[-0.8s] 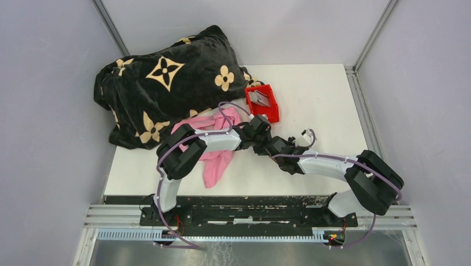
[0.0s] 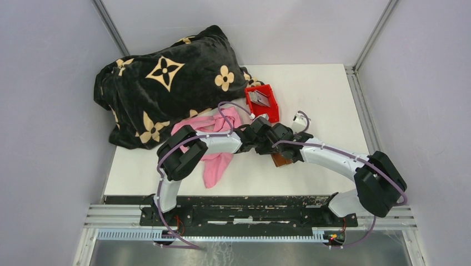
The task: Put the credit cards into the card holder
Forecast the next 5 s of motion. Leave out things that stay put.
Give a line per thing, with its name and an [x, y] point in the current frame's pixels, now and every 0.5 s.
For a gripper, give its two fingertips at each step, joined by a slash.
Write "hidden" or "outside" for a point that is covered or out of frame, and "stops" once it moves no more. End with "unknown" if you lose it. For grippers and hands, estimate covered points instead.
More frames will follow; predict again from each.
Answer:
robot's left gripper: [272, 154]/[275, 153] [272, 154]/[275, 153] [272, 154]/[275, 153] [272, 154]/[275, 153] [272, 154]/[274, 154] [272, 154]/[274, 154] [272, 154]/[274, 154] [272, 154]/[274, 154] [272, 153]/[274, 153] [268, 152]/[272, 151] [261, 151]/[266, 150]
robot's right gripper: [286, 147]/[291, 149] [290, 154]/[290, 154] [288, 157]/[288, 157] [289, 154]/[289, 154] [288, 152]/[288, 152] [287, 158]/[287, 158] [283, 139]/[283, 139] [286, 154]/[286, 154] [285, 150]/[285, 150] [283, 132]/[283, 132] [294, 144]/[294, 144]

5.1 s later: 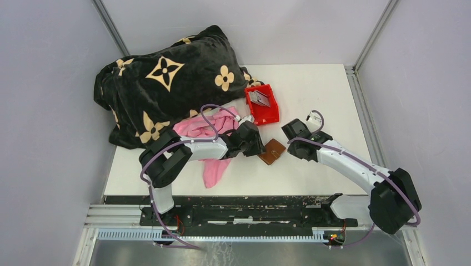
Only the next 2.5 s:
robot's left gripper: [260, 151]/[265, 150] [256, 147]/[262, 146] [247, 150]/[250, 149] [251, 152]/[253, 151] [250, 152]/[253, 151] [222, 127]/[234, 126]
robot's right gripper: [295, 151]/[295, 151] [288, 155]/[288, 155] [282, 148]/[282, 148] [277, 141]/[277, 141] [279, 138]/[280, 139] [297, 113]/[314, 117]

